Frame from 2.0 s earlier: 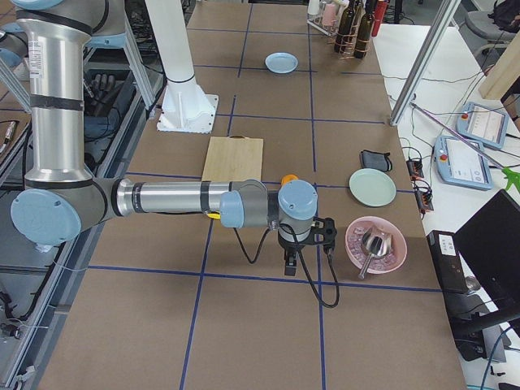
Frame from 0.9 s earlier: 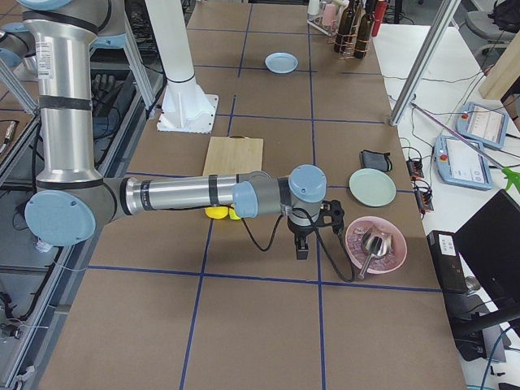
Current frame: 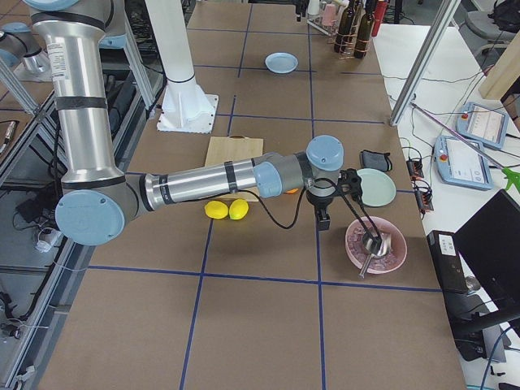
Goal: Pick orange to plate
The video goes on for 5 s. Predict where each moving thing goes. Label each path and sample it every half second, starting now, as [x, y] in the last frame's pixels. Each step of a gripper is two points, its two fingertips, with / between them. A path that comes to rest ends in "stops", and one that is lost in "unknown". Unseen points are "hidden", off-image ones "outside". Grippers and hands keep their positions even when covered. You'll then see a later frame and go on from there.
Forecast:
light blue plate: [281, 63] [281, 63] [281, 63] [280, 62] [278, 61] [279, 65] [287, 77] [296, 90] [293, 101] [290, 112] [290, 115]
robot's left gripper: [302, 20]/[298, 24] [295, 39]/[293, 45] [288, 51]/[287, 57] [283, 55]/[282, 60] [282, 58]/[281, 59] [276, 51]/[276, 51] [291, 54]/[291, 54] [290, 82]/[290, 82] [286, 98]/[287, 98] [283, 105]/[283, 105] [285, 97]/[289, 99]
robot's right gripper: [315, 200]/[321, 226] [314, 196]/[318, 221] [313, 194]/[317, 218] [313, 194]/[317, 218] [313, 194]/[317, 218] [314, 191]/[318, 215] [315, 178]/[317, 201] [314, 164]/[314, 184] [310, 159]/[310, 179] [309, 159]/[309, 178] [306, 160]/[306, 178]

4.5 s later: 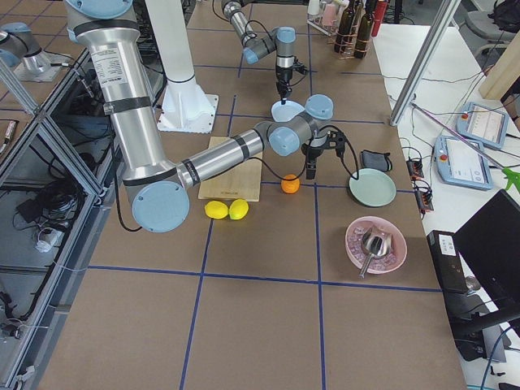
orange: [290, 184] [290, 184] [290, 184] [290, 184] [290, 184] [290, 183] [293, 166] [296, 149] [295, 129] [291, 118] [290, 115]
robot's left gripper: [283, 105]/[283, 105] [286, 95]/[290, 99] [293, 81]/[299, 86] [296, 75]/[301, 81] [294, 73]/[300, 79] [295, 72]/[301, 78] [299, 66]/[304, 72] [304, 46]/[302, 54] [306, 35]/[302, 43] [305, 27]/[300, 36] [306, 21]/[302, 30]
robot's right gripper: [309, 159]/[309, 178] [305, 160]/[306, 179] [297, 165]/[298, 182] [292, 170]/[293, 186] [291, 176]/[292, 192] [291, 177]/[292, 192] [291, 170]/[292, 182] [296, 145]/[297, 158] [294, 121]/[294, 134] [291, 111]/[291, 122] [289, 108]/[290, 118]

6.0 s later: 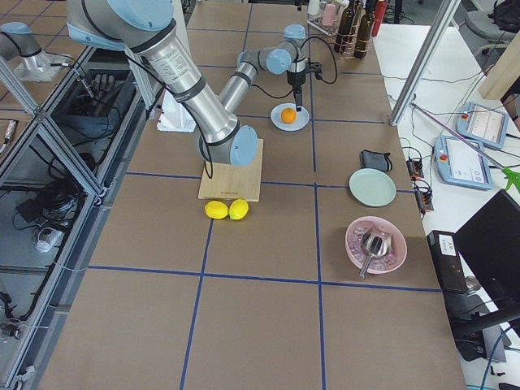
robot's left gripper: [304, 2]/[299, 12] outside/[293, 1] outside/[289, 2] stops
robot's right gripper: [297, 101]/[299, 112] [304, 125]/[310, 139] [309, 163]/[319, 181] [310, 207]/[321, 231] [308, 231]/[317, 259] [292, 243]/[297, 272] [293, 246]/[295, 275] stops

